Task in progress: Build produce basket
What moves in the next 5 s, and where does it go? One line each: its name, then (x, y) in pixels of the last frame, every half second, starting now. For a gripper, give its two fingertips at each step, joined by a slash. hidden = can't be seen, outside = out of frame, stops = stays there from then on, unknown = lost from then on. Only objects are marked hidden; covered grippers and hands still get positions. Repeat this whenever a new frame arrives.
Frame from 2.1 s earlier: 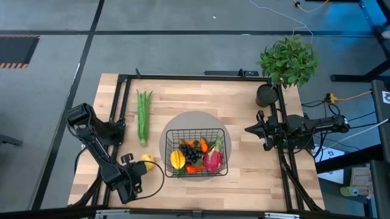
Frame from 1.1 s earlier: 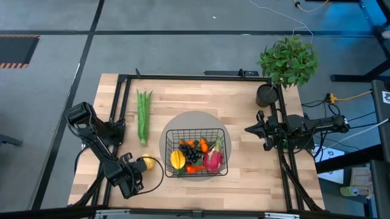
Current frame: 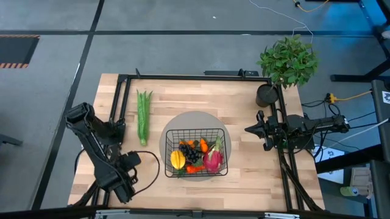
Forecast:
yellow pear: hidden hidden (154, 157) (164, 150) (174, 144) (179, 141) (180, 141) (179, 141) (177, 141) stops
robot's left gripper: (128, 157)/(128, 157) (143, 152)/(143, 152) (152, 146)/(152, 146) (162, 135)/(162, 135) (183, 137)/(183, 137) (183, 136)/(183, 136) (183, 136)/(183, 136) (183, 136)/(183, 136) (183, 133)/(183, 137) (176, 130)/(177, 135) (153, 112)/(155, 116)

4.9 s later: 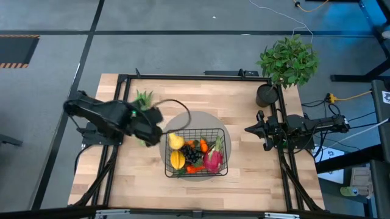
green celery bunch: (143, 117) (143, 117) (143, 117) (143, 117) (144, 117) (146, 118) (146, 118) (147, 116) (163, 100) (184, 122) (193, 133)
robot's left gripper: (156, 118)/(158, 122) (140, 98)/(145, 104) (128, 111)/(137, 116) (141, 109)/(149, 114) (140, 108)/(148, 112) (144, 115)/(152, 117) (143, 117)/(148, 119) (150, 113)/(150, 113) (167, 97)/(167, 97) (190, 120)/(190, 120) (201, 134)/(201, 135)

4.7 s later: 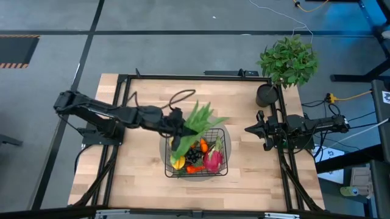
green celery bunch: (193, 131) (193, 135) (194, 139) (194, 143) (195, 147) (196, 149) (195, 149) (192, 145) (192, 145) (195, 148) (199, 150)
robot's left gripper: (198, 131)/(198, 131) (201, 140)/(201, 140) (198, 143)/(199, 143) (198, 143)/(198, 143) (201, 146)/(201, 147) (200, 146)/(200, 148) (200, 145)/(201, 149) (194, 140)/(197, 145) (198, 142)/(199, 148) (200, 142)/(202, 149) (198, 138)/(201, 144)

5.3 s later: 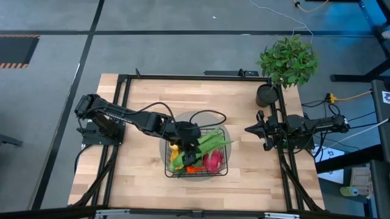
green celery bunch: (199, 150) (199, 148) (197, 145) stops
robot's left gripper: (200, 145)/(202, 152) (197, 157)/(198, 163) (200, 146)/(201, 151) (196, 150)/(198, 156) (191, 132)/(193, 139) (190, 137)/(192, 143) (189, 136)/(192, 142) (195, 151)/(196, 158) (186, 186)/(185, 194) (174, 183)/(175, 191) (175, 183)/(175, 191)

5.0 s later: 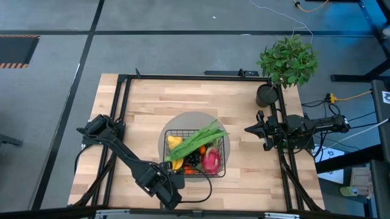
robot's left gripper: (175, 183)/(175, 191) (177, 184)/(175, 192) (178, 156)/(176, 164) (163, 125)/(163, 133) (161, 125)/(161, 133) (161, 130)/(160, 137) (157, 135)/(155, 142) (155, 138)/(152, 145) (154, 133)/(151, 140) (156, 130)/(154, 136) (155, 129)/(154, 136)

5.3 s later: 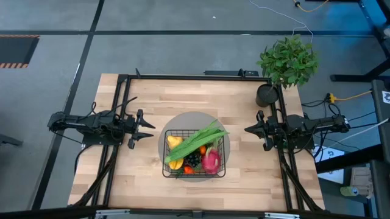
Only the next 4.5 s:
robot's left gripper: (155, 129)/(154, 136) (155, 130)/(154, 134) (155, 130)/(155, 130) (155, 132)/(155, 132) (155, 132)/(155, 132) (157, 132)/(157, 133) (165, 155)/(165, 156) (170, 176)/(170, 177) (168, 180)/(167, 181) (169, 176)/(168, 177)

